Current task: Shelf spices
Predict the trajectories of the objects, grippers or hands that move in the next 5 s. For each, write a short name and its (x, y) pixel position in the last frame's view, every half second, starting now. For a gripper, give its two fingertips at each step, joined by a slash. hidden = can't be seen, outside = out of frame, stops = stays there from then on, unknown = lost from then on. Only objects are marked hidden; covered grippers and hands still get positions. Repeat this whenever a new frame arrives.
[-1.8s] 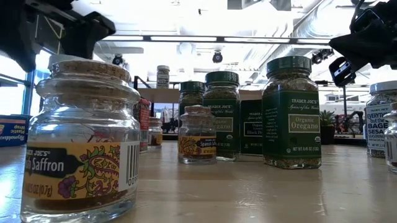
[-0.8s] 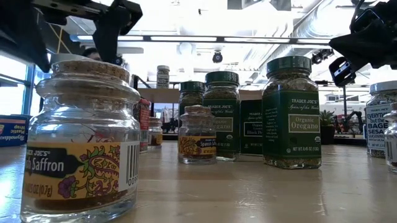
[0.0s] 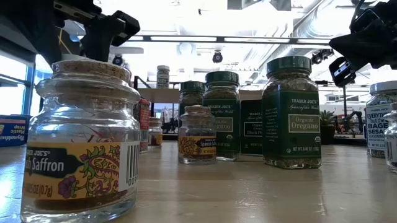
white-lidded bagel seasoning jar: (65, 116) (56, 118) (52, 111) (56, 110) (59, 112) (63, 108) (58, 112) (50, 118) stops
robot's left gripper: (99, 77)/(62, 70) (68, 87)/(51, 77) (78, 66)/(64, 52) (73, 74)/(65, 63) (76, 75)/(70, 64) (78, 73)/(72, 60) (78, 76)/(71, 61) (71, 79)/(61, 61) (74, 60)/(31, 48) (81, 72)/(47, 61) (88, 57)/(53, 45)

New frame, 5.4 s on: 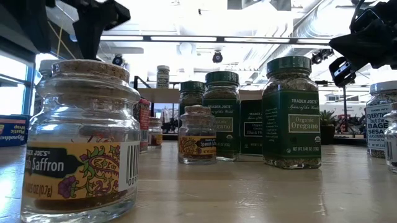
white-lidded bagel seasoning jar: (52, 118) (51, 118) (49, 117) (87, 74) (139, 54) (156, 64) (156, 70) (156, 73) stops
robot's left gripper: (91, 65)/(49, 56) (83, 81)/(33, 75) (77, 81)/(32, 77) (92, 56)/(60, 46) (155, 43)/(150, 38) (157, 52)/(155, 49) (155, 67)/(153, 65) (164, 64)/(160, 64) (156, 41)/(152, 39) (143, 65)/(142, 64) (148, 72)/(148, 72)

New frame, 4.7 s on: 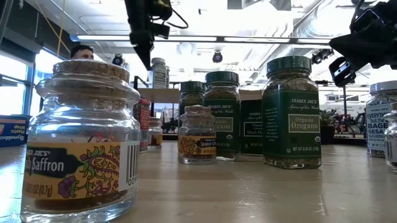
robot's left gripper: (148, 70)/(148, 70) (147, 69)/(147, 69) (142, 70)/(142, 70) (148, 74)/(149, 74) (148, 53)/(148, 53) (156, 77)/(156, 77) (156, 76)/(156, 76) (161, 74)/(161, 74) (164, 62)/(164, 62) (143, 33)/(143, 33) (130, 37)/(130, 37)

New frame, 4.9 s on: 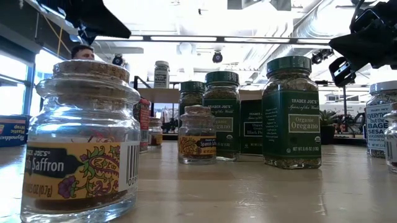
white-lidded bagel seasoning jar: (386, 120) (386, 120) (386, 120) (386, 120) (386, 120) (386, 120) (386, 120) (385, 120) (377, 108) (348, 86) (236, 38)
robot's left gripper: (130, 35)/(130, 35) (133, 41)/(133, 41) (130, 39)/(130, 39) (128, 38)/(128, 38) (126, 43)/(126, 43) (123, 49)/(123, 49) stops
robot's right gripper: (331, 44)/(331, 44) (324, 4)/(324, 4) outside outside (376, 42)/(380, 52) (391, 58)/outside (389, 92)/outside (384, 100)/outside (384, 101)/outside (360, 60)/(365, 70) (236, 23)/(241, 31)

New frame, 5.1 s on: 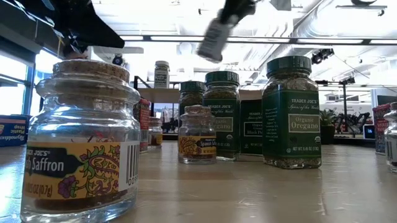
white-lidded bagel seasoning jar: (216, 36) (205, 61) (209, 66) (202, 65) (198, 66) (197, 69) stops
robot's left gripper: (124, 43)/(124, 43) (143, 31)/(143, 31) (156, 42)/(157, 36) (156, 44)/(158, 37) (158, 40)/(159, 33) (158, 40)/(159, 33) (155, 42)/(155, 35) (150, 44)/(150, 38) stops
robot's right gripper: (220, 24)/(224, 31) (212, 52)/(213, 57) (214, 57)/(215, 61) (210, 55)/(210, 59) (203, 59)/(204, 63) (197, 56)/(198, 60) (207, 40)/(208, 45) (213, 52)/(219, 56) (183, 66)/(189, 70) (200, 71)/(201, 72) (208, 61)/(208, 62)

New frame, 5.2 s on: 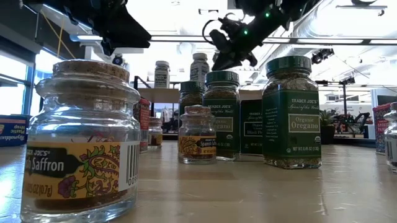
white-lidded bagel seasoning jar: (199, 71) (199, 71) (199, 71) (198, 72) (195, 72) (190, 72) (186, 72) (178, 72) (161, 72) stops
robot's left gripper: (149, 45)/(150, 39) (149, 45)/(150, 39) (150, 44)/(151, 38) (150, 44)/(151, 38) (149, 39)/(151, 33) (145, 33)/(146, 27) (139, 41)/(141, 36) (136, 41)/(138, 36) (135, 42)/(137, 37) stops
robot's right gripper: (211, 70)/(212, 70) (205, 70)/(205, 71) (210, 74)/(210, 75) (210, 78)/(211, 78) (204, 76)/(205, 77) (193, 79)/(194, 79) (195, 82)/(195, 82) (187, 80)/(187, 80) (168, 82)/(168, 82) (169, 79)/(169, 79) (171, 77)/(171, 77)

